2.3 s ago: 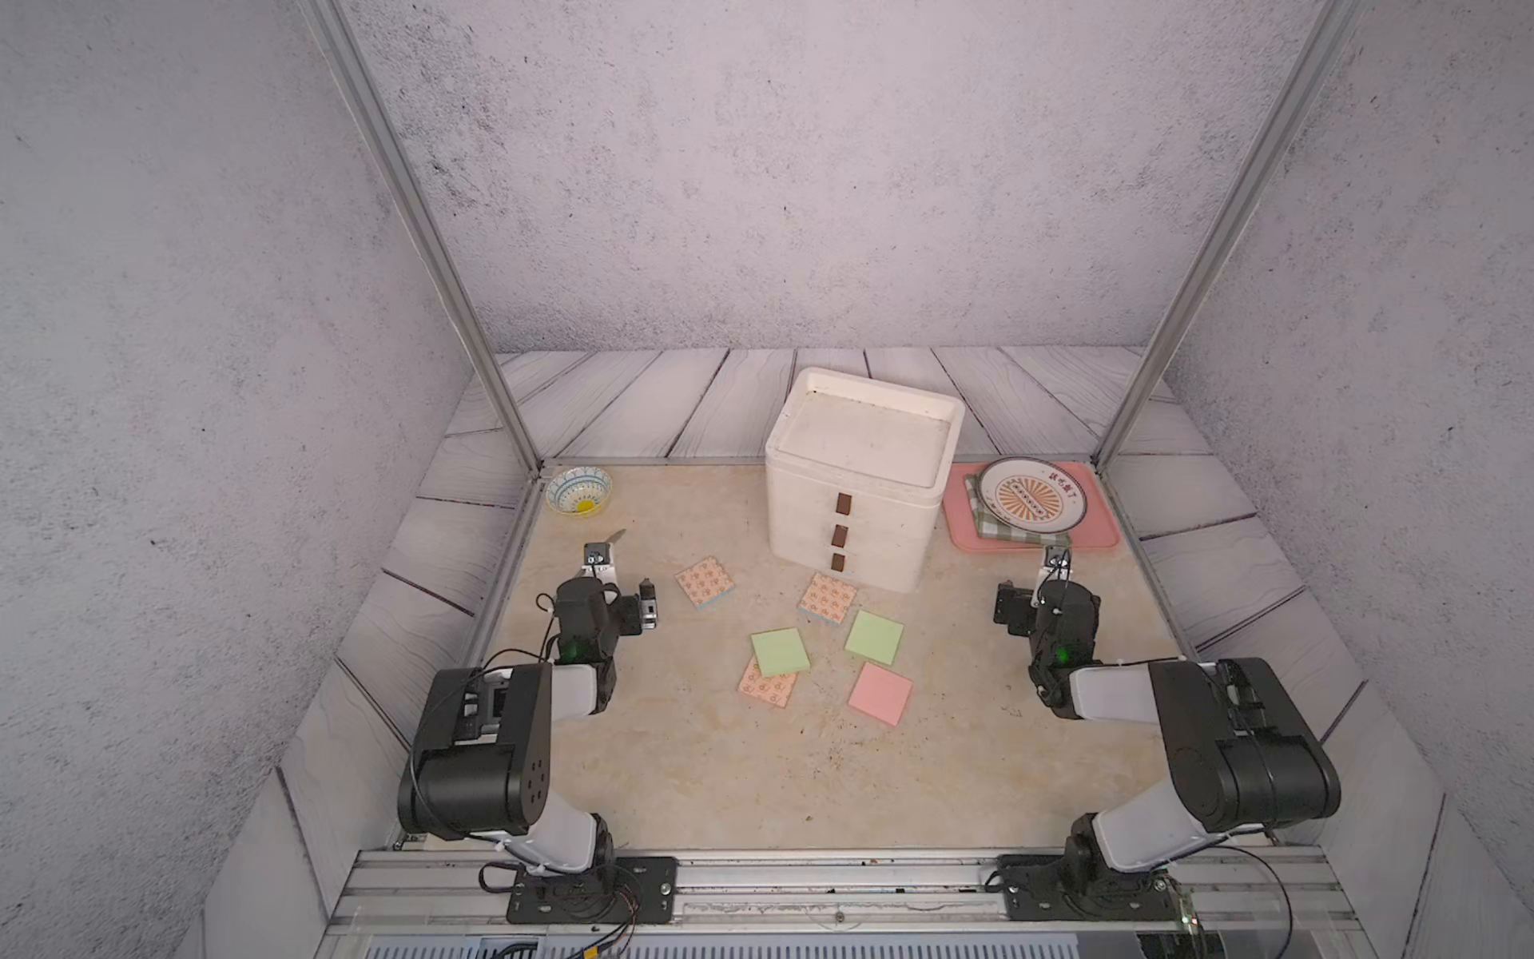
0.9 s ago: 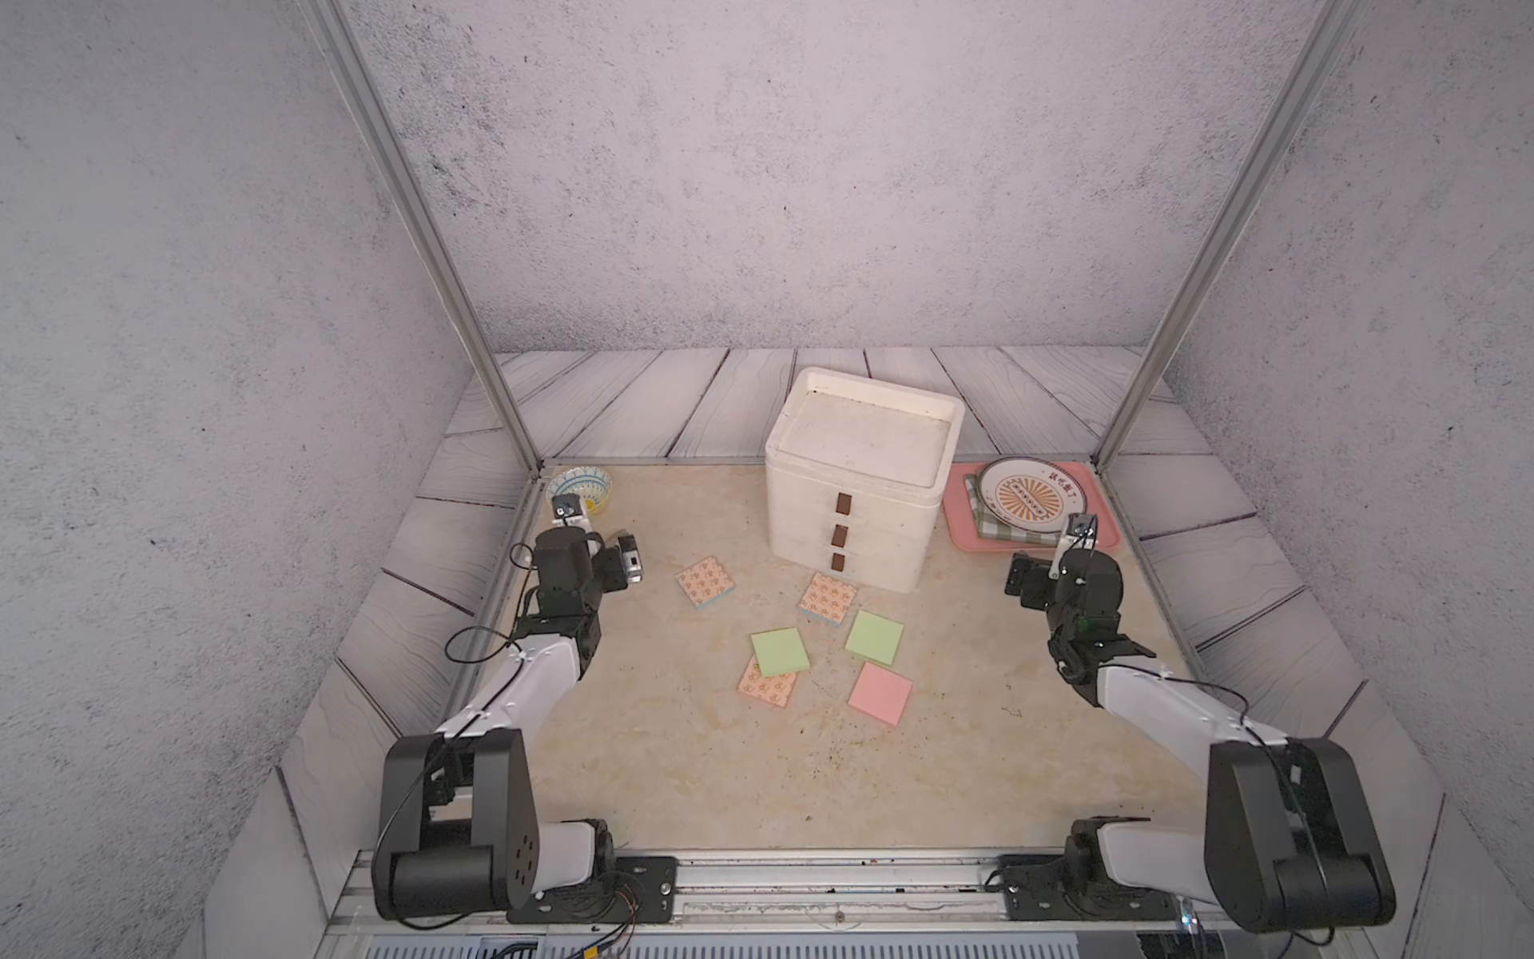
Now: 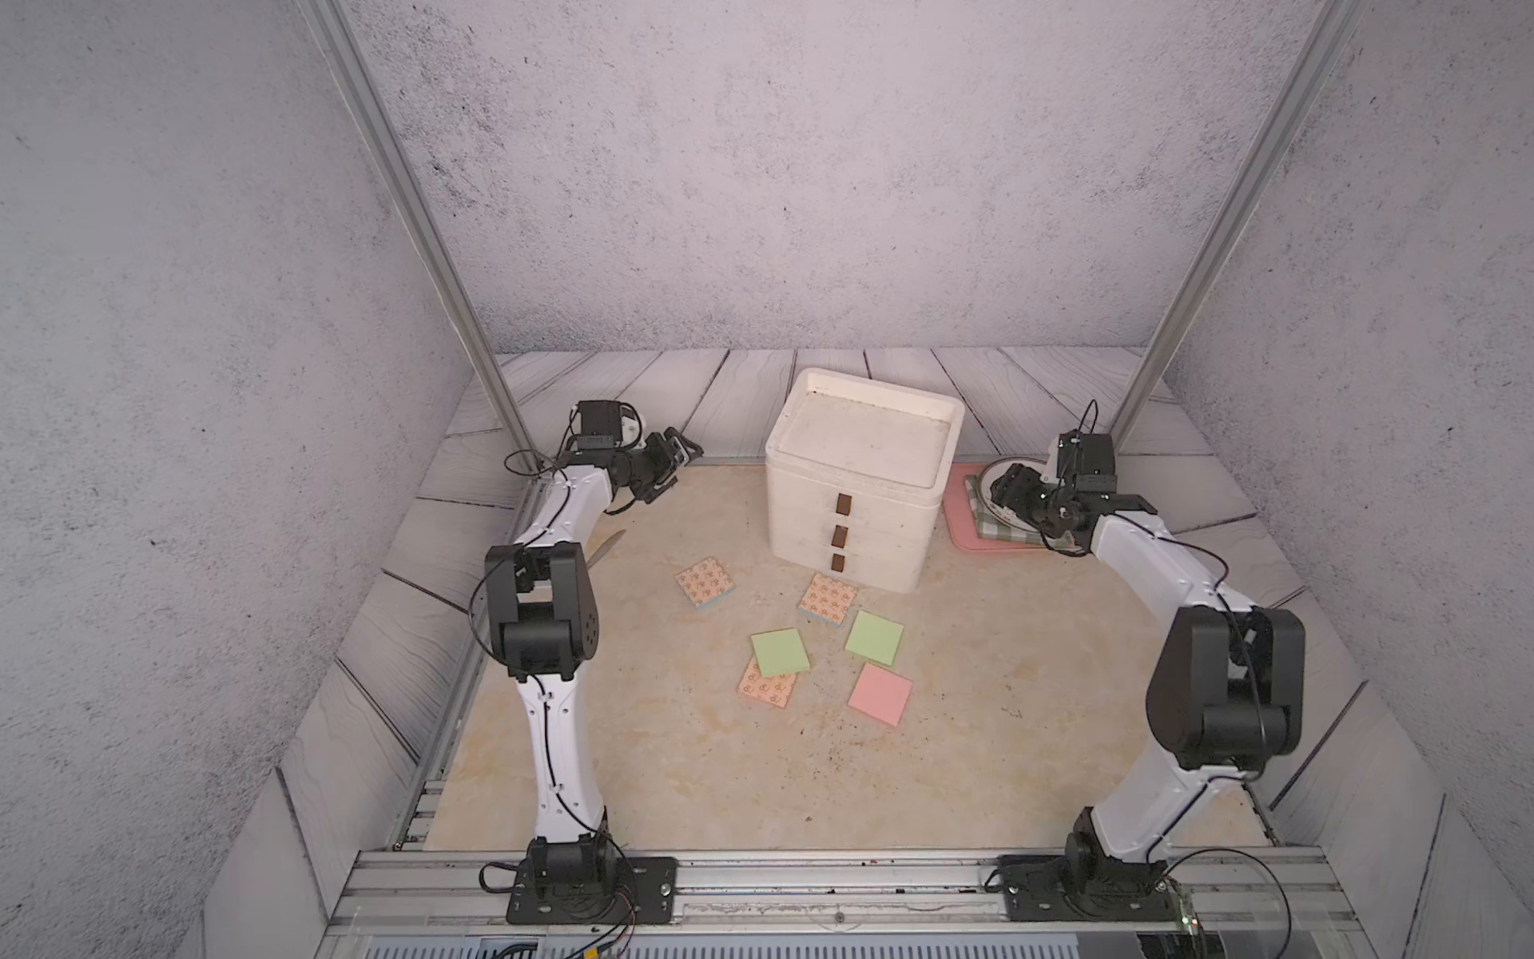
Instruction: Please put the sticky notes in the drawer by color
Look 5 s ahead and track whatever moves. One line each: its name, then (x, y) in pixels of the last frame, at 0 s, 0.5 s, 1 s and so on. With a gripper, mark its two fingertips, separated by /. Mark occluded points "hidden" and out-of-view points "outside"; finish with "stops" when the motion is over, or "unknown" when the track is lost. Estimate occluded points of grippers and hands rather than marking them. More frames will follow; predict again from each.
white drawer with brown handle: (858, 472) (862, 472) (865, 476) (874, 487) (885, 499) stops
robot's left gripper: (677, 476)/(703, 448) (756, 476)/(782, 453) (755, 512)/(781, 487) (761, 525)/(790, 502) (716, 511)/(748, 487) (736, 422)/(774, 410) (841, 449)/(879, 445) (844, 455)/(881, 454) stops
robot's right gripper: (992, 486)/(1026, 507) (968, 452)/(988, 473) (939, 447)/(945, 455) (931, 452)/(937, 460) (950, 488)/(968, 503) (991, 538)/(1024, 555) (916, 536)/(948, 539) (874, 530)/(906, 529) (867, 541)/(897, 540) stops

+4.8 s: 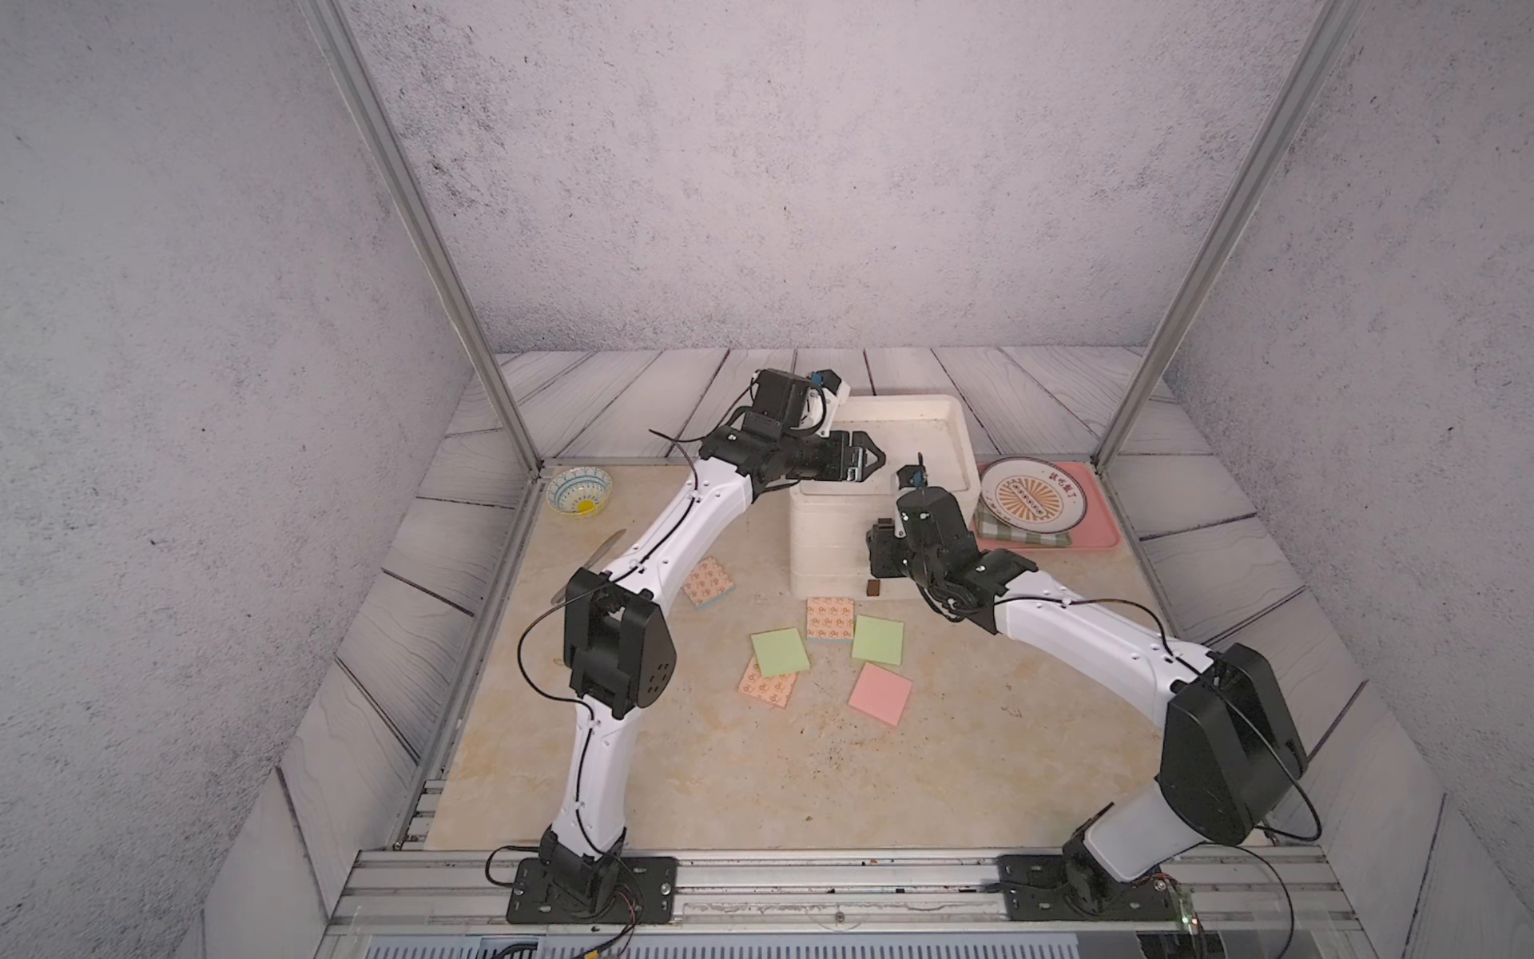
white drawer cabinet: (882, 494) (881, 494) (882, 495) (885, 497) (887, 499) (887, 502) (884, 506) (871, 509) (859, 511) stops
white drawer with brown handle: (885, 496) (884, 496) (887, 517) (894, 543) (899, 564) (902, 569) (904, 573) (895, 574) (885, 575) stops
robot's left gripper: (844, 459)/(882, 459) (844, 463)/(882, 463) (842, 463)/(879, 463) (843, 463)/(880, 461) (844, 463)/(881, 461) (844, 462)/(881, 460) (843, 462)/(880, 460) (793, 472)/(836, 467) (717, 490)/(764, 481) (658, 631)/(703, 610) (666, 639)/(709, 616)
robot's right gripper: (868, 535)/(894, 535) (879, 533)/(889, 533) (886, 537)/(889, 537) (908, 573)/(911, 573) (938, 604)/(941, 604) (940, 608)/(943, 608) (937, 615)/(957, 616) (944, 631)/(983, 624) (913, 698)/(960, 686) (874, 703)/(918, 684) (871, 701)/(914, 680)

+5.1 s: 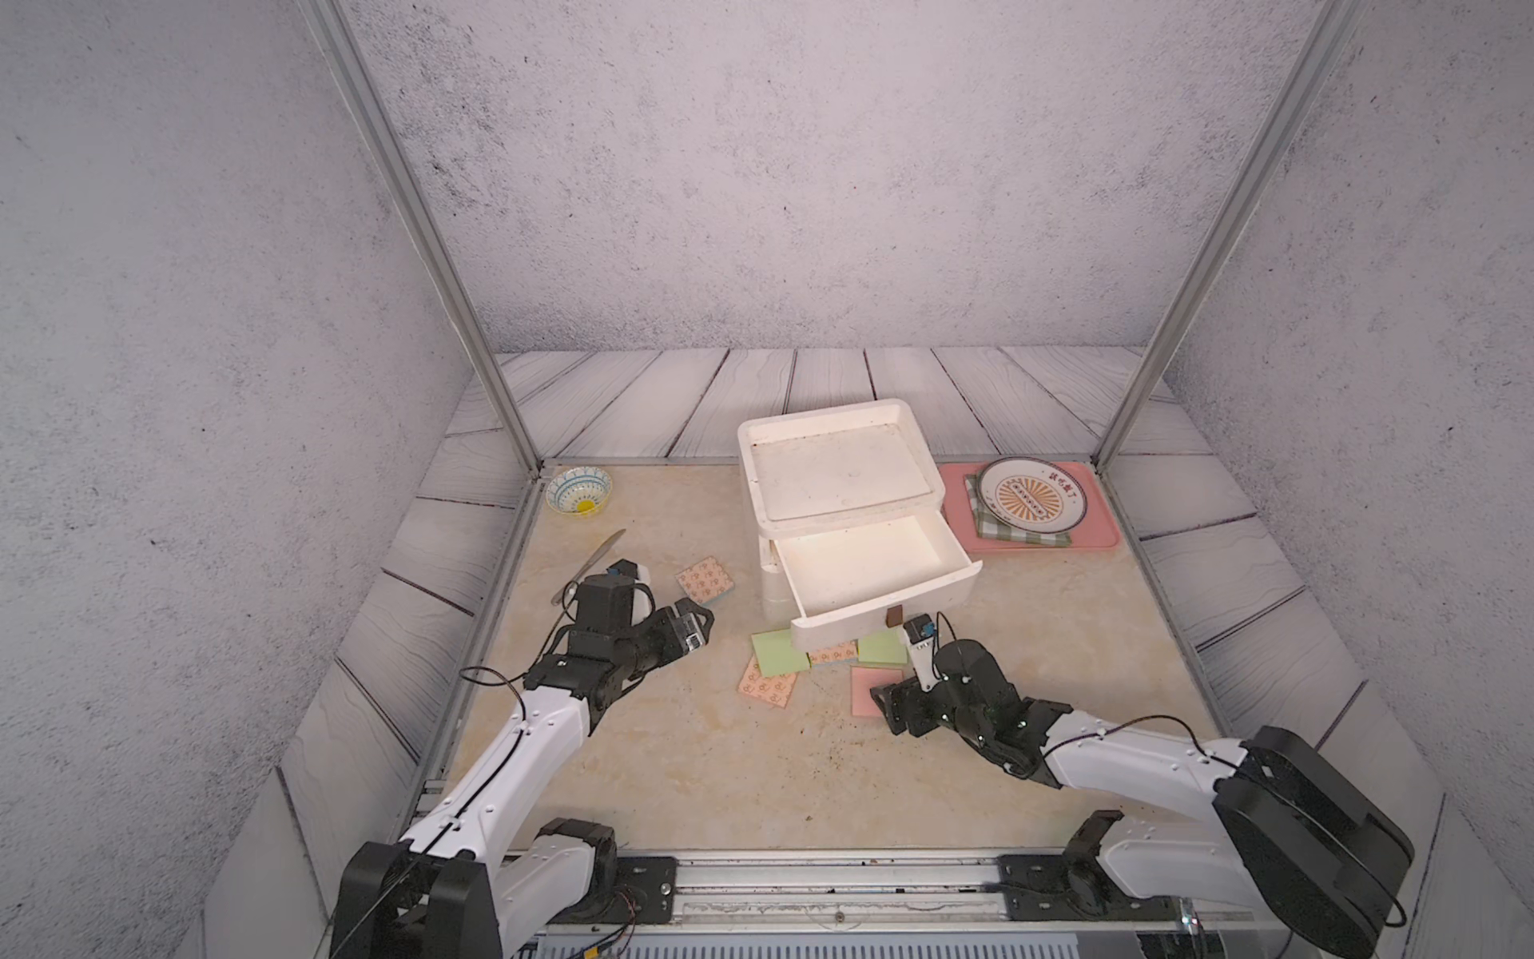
plain pink sticky note pad: (877, 693) (877, 693) (877, 693) (873, 692) (868, 690) (877, 690) (857, 701) (843, 708) (834, 707) stops
robot's right gripper: (872, 693)/(916, 673) (851, 696)/(913, 690) (861, 700)/(924, 699) (853, 705)/(915, 705) (844, 699)/(905, 702) (864, 703)/(910, 707) (878, 706)/(924, 706) (894, 694)/(943, 691) (817, 744)/(869, 716) (834, 745)/(879, 705) (824, 735)/(863, 689)

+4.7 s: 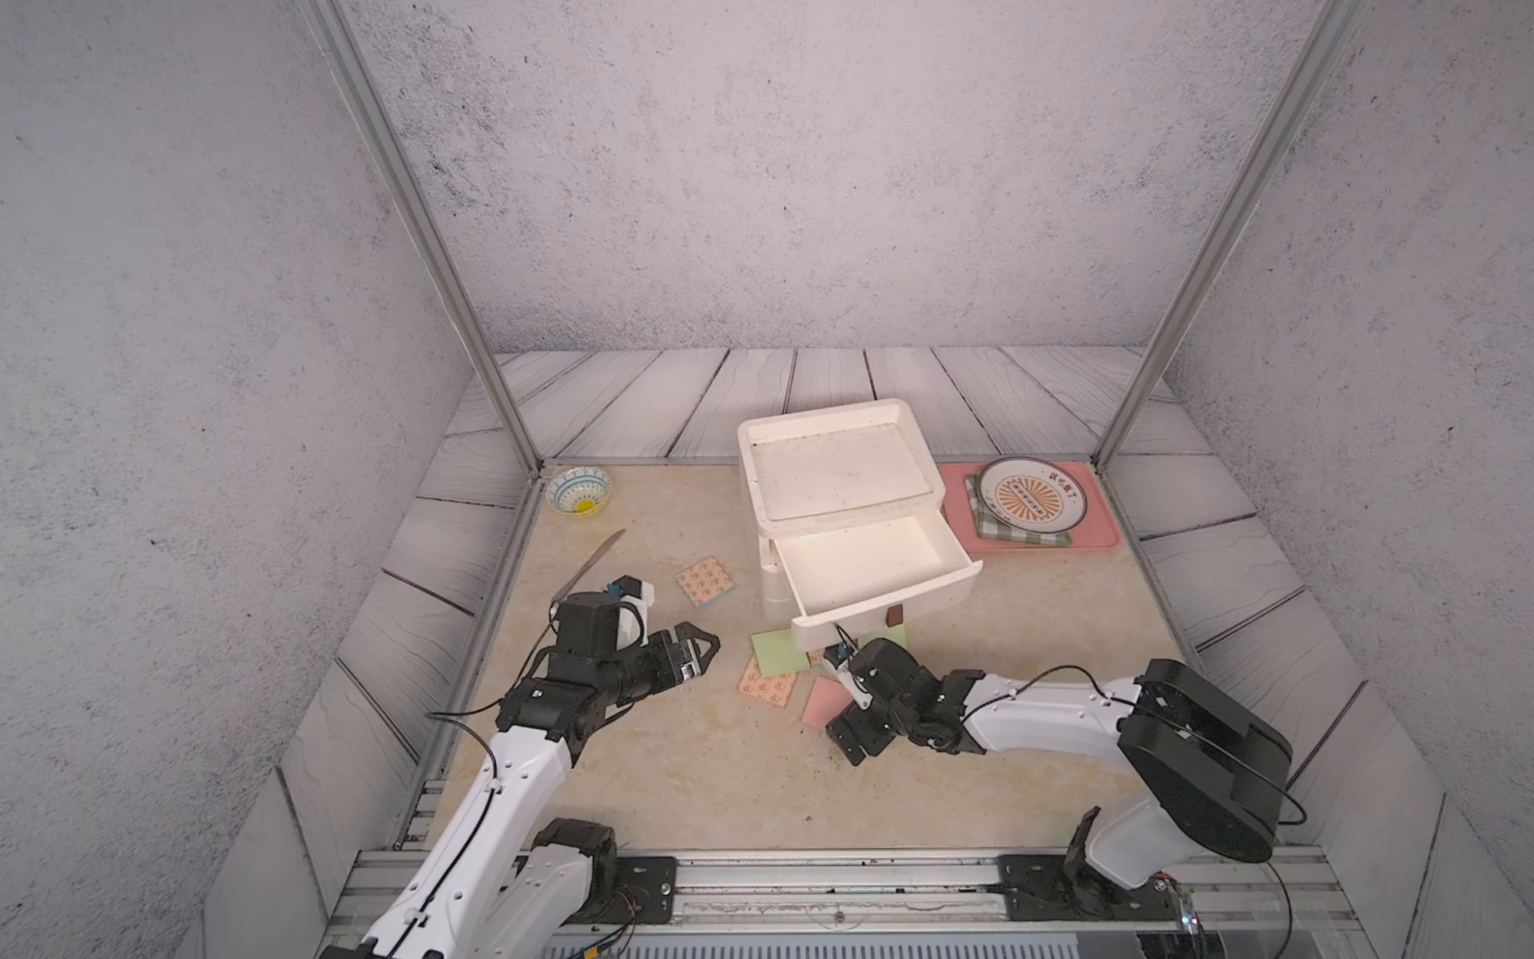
plain pink sticky note pad: (829, 705) (819, 703) (798, 720) (789, 722) (789, 722) hidden (805, 650) (859, 571) (875, 533) (851, 575) (854, 575)
robot's left gripper: (675, 660)/(717, 641) (672, 662)/(714, 644) (674, 663)/(716, 644) (675, 663)/(716, 644) (674, 662)/(716, 643) (674, 662)/(716, 644) (674, 660)/(716, 641) (681, 635)/(722, 615) (683, 637)/(723, 617) (684, 643)/(724, 623) (687, 692)/(728, 671)
robot's right gripper: (830, 734)/(873, 692) (809, 729)/(845, 683) (795, 761)/(829, 712) (769, 752)/(815, 707) (773, 754)/(825, 715) (769, 749)/(808, 719) (787, 734)/(828, 702) (850, 579)/(902, 554) (854, 559)/(904, 541) (846, 563)/(907, 539) (861, 695)/(901, 666)

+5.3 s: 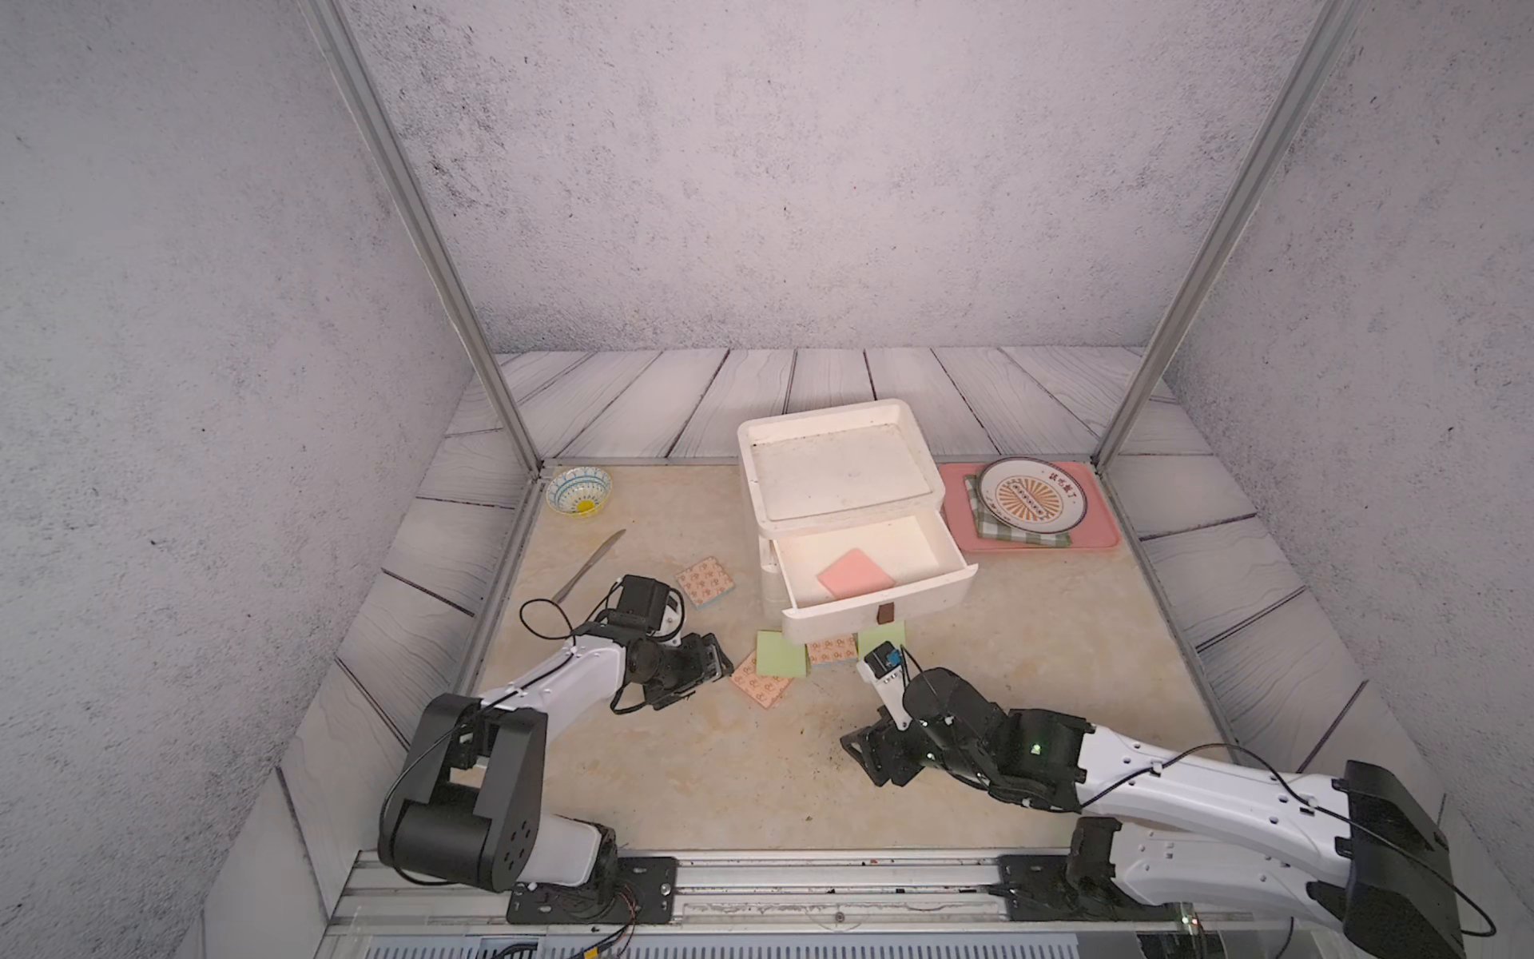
robot's left gripper: (694, 689)/(732, 668) (716, 672)/(746, 659) (724, 672)/(741, 666) (722, 680)/(739, 675) (737, 673)/(738, 673) (723, 681)/(724, 681) (721, 676)/(740, 671) (738, 671)/(755, 666) (725, 702)/(742, 696) (714, 728)/(734, 721) (654, 658)/(676, 647)
robot's right gripper: (843, 742)/(880, 713) (817, 729)/(850, 711) (821, 723)/(854, 706) (829, 722)/(863, 706) (835, 721)/(869, 706) (826, 728)/(861, 711) (781, 707)/(821, 691) (756, 693)/(793, 686) (742, 698)/(776, 690) (744, 722)/(789, 709) (738, 730)/(799, 714)

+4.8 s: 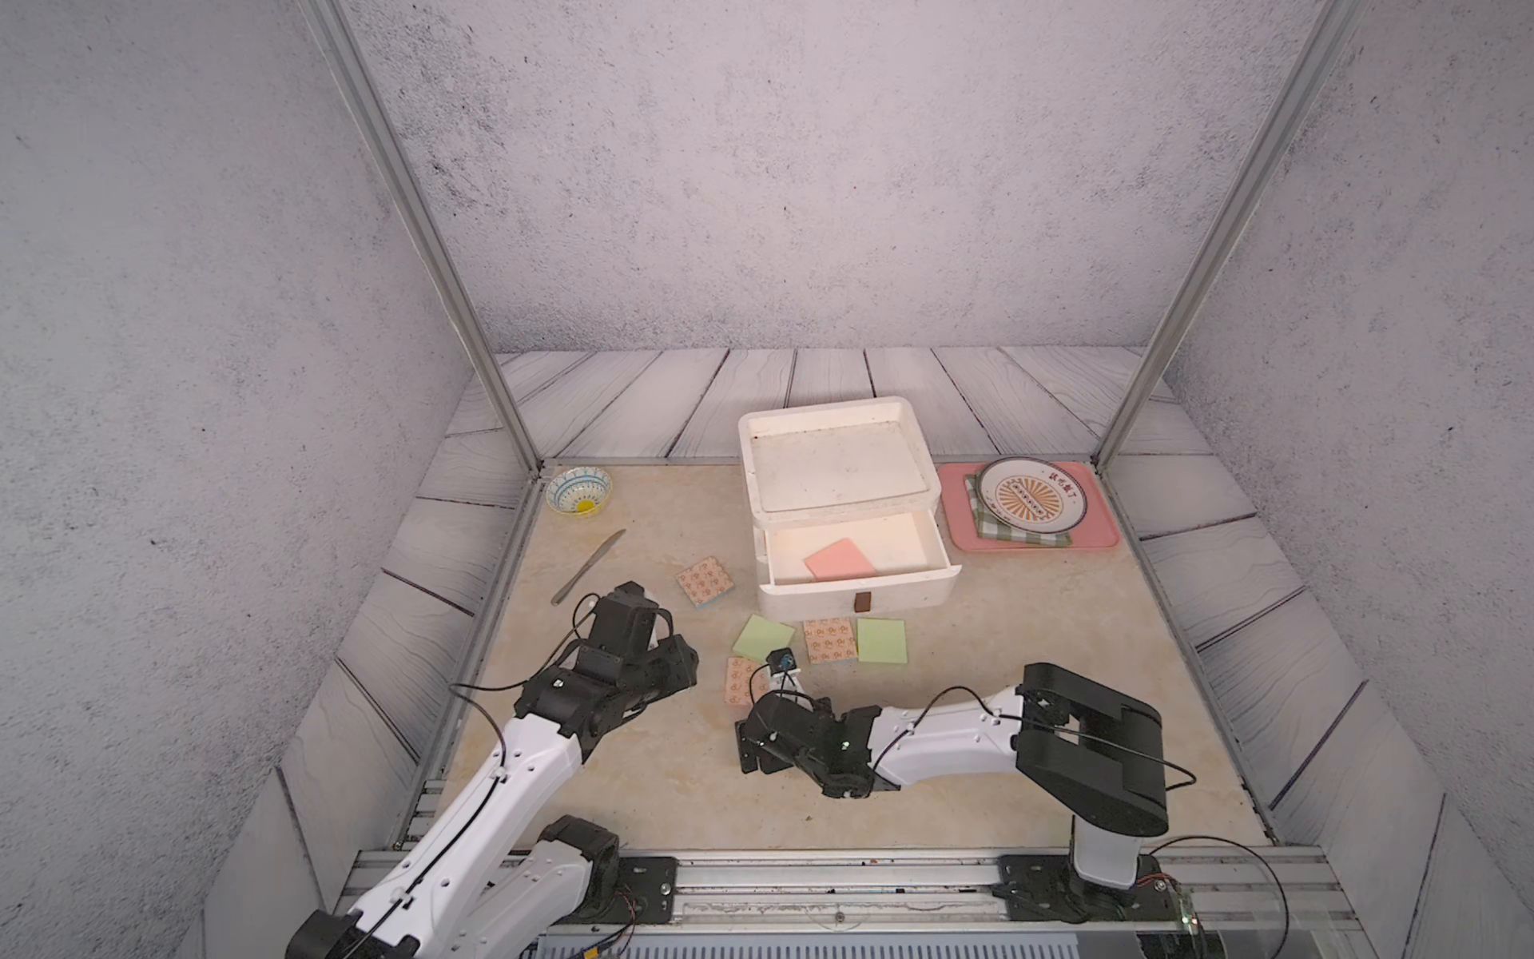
patterned pink sticky note pad: (753, 681) (752, 682) (750, 683) hidden hidden hidden (788, 681) (844, 564) (859, 543) (873, 545) (877, 556)
robot's left gripper: (672, 666)/(695, 657) (656, 659)/(678, 648) (651, 661)/(674, 650) (643, 660)/(666, 650) (641, 665)/(664, 654) (647, 666)/(669, 656) (664, 657)/(685, 646) (682, 651)/(705, 639) (696, 622)/(719, 611) stops
robot's right gripper: (738, 731)/(798, 715) (732, 712)/(795, 700) (718, 703)/(780, 693) (719, 692)/(778, 684) (728, 696)/(776, 689) (753, 731)/(795, 718) (783, 708)/(828, 690) (856, 559)/(905, 550) (863, 539)/(908, 534) (855, 559)/(905, 552) (851, 544)/(907, 536)

